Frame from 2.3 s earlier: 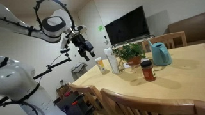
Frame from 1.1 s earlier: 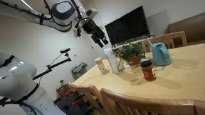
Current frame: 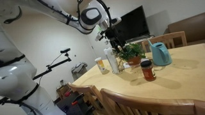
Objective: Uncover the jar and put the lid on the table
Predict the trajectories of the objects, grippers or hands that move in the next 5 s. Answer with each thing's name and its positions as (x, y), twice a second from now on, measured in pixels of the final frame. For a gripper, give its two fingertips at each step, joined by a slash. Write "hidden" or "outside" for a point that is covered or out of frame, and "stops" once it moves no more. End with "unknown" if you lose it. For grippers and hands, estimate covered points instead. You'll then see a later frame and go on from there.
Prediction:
gripper: (126, 51)/(120, 52) (128, 51)/(121, 53) (134, 49)/(123, 52) (143, 47)/(132, 52) (148, 51)/(136, 55) (148, 53)/(137, 57) (148, 54)/(137, 58) (148, 58)/(137, 61) (149, 60)/(138, 63) (151, 60)/(140, 63) (153, 61)/(142, 64)

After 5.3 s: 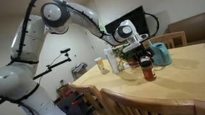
black jar lid: (146, 64) (146, 64) (146, 62) (146, 61) (146, 60) (147, 60) (145, 59) (142, 61) (141, 67) (141, 71) (142, 72)
glass jar with red contents: (149, 72) (149, 72) (149, 71) (149, 69) (151, 69) (157, 71) stops
gripper: (153, 62)/(142, 65) (153, 63)/(141, 66) (151, 64)/(142, 66) (151, 62)/(142, 65) (151, 59)/(142, 62) (152, 59)/(143, 62) (152, 58)/(144, 62) (146, 60)/(139, 64) (145, 66)/(136, 70) (146, 70)/(137, 74) (148, 71)/(139, 75)

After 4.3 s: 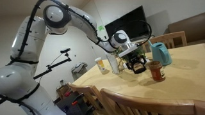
black jar lid: (140, 70) (142, 72) (143, 74) (143, 74) (144, 76) (145, 76) stops
gripper: (146, 70)/(136, 73) (147, 71)/(138, 75) (148, 72)/(140, 77) (148, 73)/(139, 77) (149, 73)/(140, 77) (150, 72)/(140, 77) (151, 67)/(142, 73) (147, 63)/(137, 70) (143, 60)/(134, 65) (140, 59)/(131, 64) (139, 59)/(130, 64)

